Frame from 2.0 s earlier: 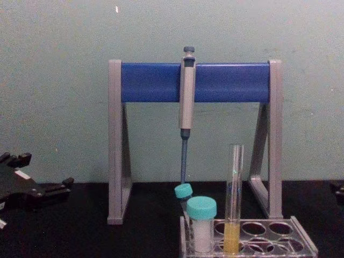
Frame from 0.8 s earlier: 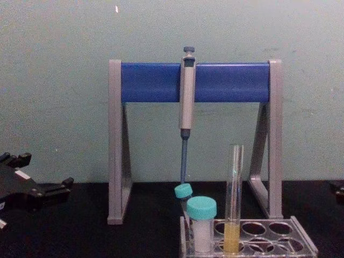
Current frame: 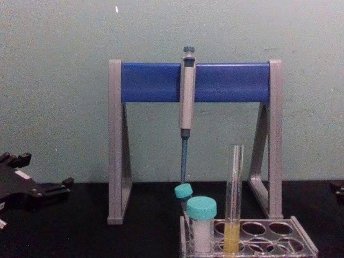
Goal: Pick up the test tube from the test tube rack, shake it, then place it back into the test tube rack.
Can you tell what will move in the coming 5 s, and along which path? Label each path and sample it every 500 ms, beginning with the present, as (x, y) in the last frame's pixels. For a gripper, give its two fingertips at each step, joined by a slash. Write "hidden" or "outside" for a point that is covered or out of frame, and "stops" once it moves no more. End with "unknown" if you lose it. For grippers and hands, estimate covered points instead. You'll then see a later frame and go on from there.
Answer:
robot's right gripper: (334, 185)/outside (334, 185)/outside (334, 188)/outside (306, 196)/(343, 180) (257, 190)/(289, 180) (221, 188)/(251, 179) (210, 184)/(240, 177) (208, 186)/(238, 179) (210, 184)/(236, 179) (218, 183)/(230, 180) (221, 182)/(229, 181)

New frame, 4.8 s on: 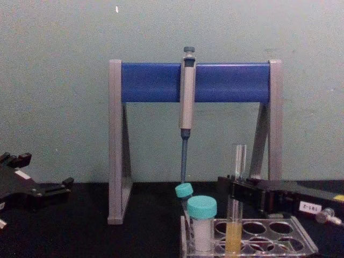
glass test tube with yellow liquid: (235, 207) (234, 206) (232, 203) (237, 173) (241, 142) (250, 125) (262, 133) (265, 139) (263, 130) (265, 132) (255, 141)
robot's right gripper: (221, 182)/(229, 181) (219, 181)/(226, 178) (216, 179)/(223, 174) (224, 150)/(231, 145) (229, 99)/(236, 96) (231, 98)/(239, 95) (256, 103)/(264, 100) (236, 107)/(243, 105) (238, 93)/(245, 91) (258, 101)/(266, 98) (240, 110)/(247, 107)

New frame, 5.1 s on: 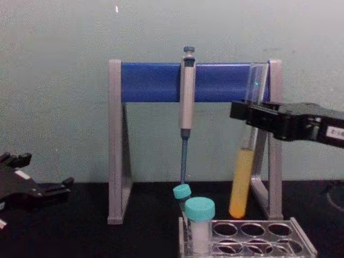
glass test tube with yellow liquid: (248, 141) (252, 125) (270, 128) (263, 143) (250, 126) (255, 123) (256, 125) (253, 128) (246, 140) (241, 165) (236, 180)
robot's right gripper: (234, 107)/(241, 105) (240, 95)/(248, 93) (257, 100)/(265, 96) (244, 115)/(252, 112) (240, 94)/(247, 92) (244, 93)/(252, 91) (245, 94)/(253, 92) (243, 97)/(251, 95) (233, 104)/(240, 101) (226, 134)/(234, 130) (221, 148)/(228, 144)

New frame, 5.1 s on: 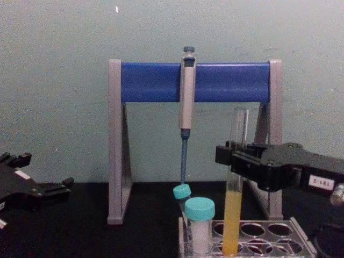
glass test tube with yellow liquid: (235, 183) (232, 197) (231, 209) (231, 211) (223, 211) stops
robot's right gripper: (219, 152)/(227, 148) (216, 170)/(223, 166) (214, 186)/(222, 181) (214, 189)/(221, 185) (210, 191)/(223, 182) (202, 196)/(230, 178) (200, 196)/(232, 175) (238, 110)/(273, 97) (301, 122)/outside (316, 185)/outside (310, 224)/outside

